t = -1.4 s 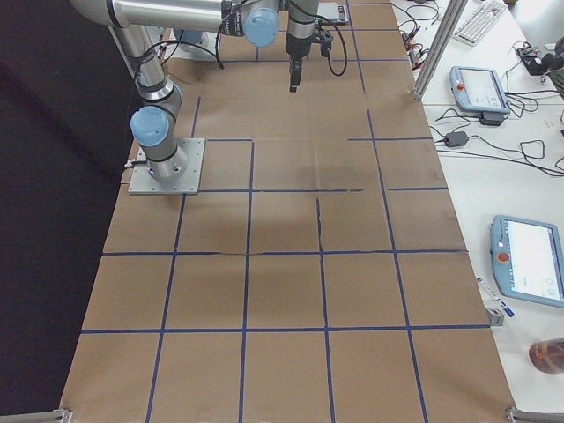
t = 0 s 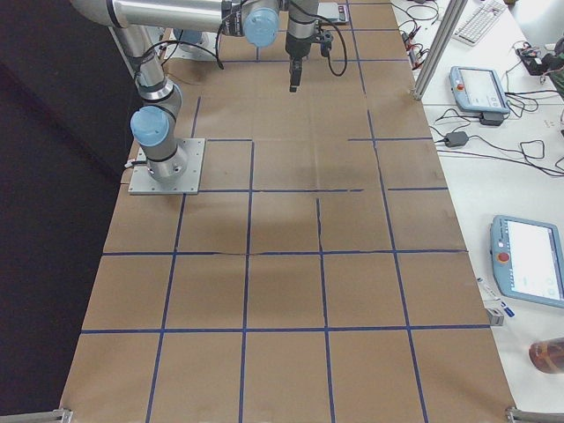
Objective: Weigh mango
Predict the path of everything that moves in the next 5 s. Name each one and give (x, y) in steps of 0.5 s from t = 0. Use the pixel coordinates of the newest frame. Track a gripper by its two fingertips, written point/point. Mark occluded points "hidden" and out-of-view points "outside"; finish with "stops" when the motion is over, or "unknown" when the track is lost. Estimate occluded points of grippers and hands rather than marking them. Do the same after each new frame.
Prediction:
robot's left gripper: outside outside outside outside outside outside outside outside outside/(315, 0) outside outside/(327, 2)

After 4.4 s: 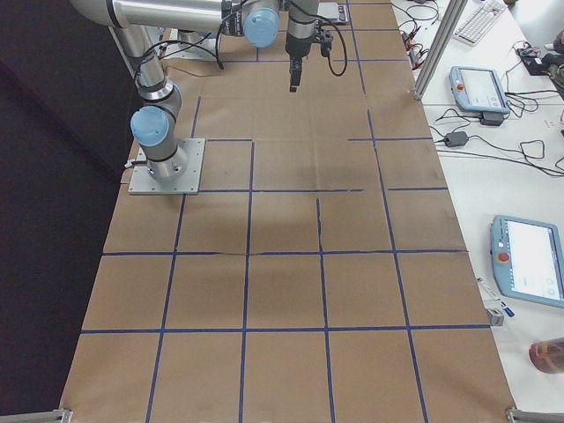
robot's left gripper: outside outside (327, 5)/(327, 11) (325, 8)/(325, 13) (325, 5)/(326, 11) (327, 6)/(327, 12) (326, 3)/(326, 11) outside outside outside outside

